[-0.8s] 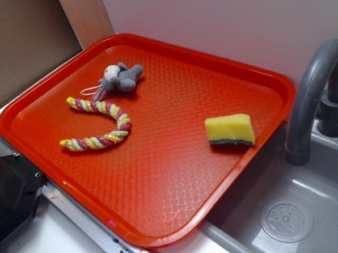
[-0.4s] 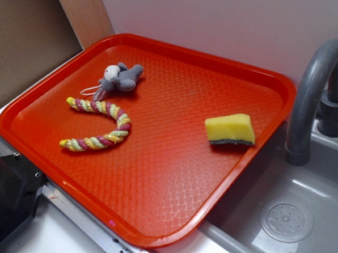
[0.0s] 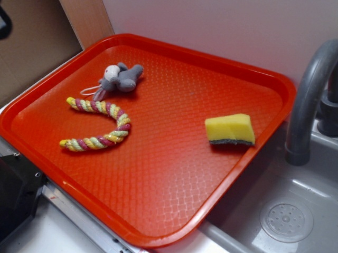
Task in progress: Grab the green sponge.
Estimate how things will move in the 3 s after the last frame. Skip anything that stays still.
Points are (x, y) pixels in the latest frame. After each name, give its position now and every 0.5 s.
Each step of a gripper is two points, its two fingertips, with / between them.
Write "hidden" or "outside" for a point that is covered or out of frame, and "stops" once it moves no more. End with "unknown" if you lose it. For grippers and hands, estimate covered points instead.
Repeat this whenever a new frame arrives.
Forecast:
yellow and green sponge: (230, 130) (230, 130) (230, 130) (230, 130) (234, 130) (237, 129) (209, 101)
robot's right gripper: (2, 14)/(15, 26) (100, 43)/(101, 61) (176, 83)/(176, 102) (215, 106)/(213, 126) (234, 131)/(229, 157) (238, 138)/(237, 161) (219, 129)/(220, 150)

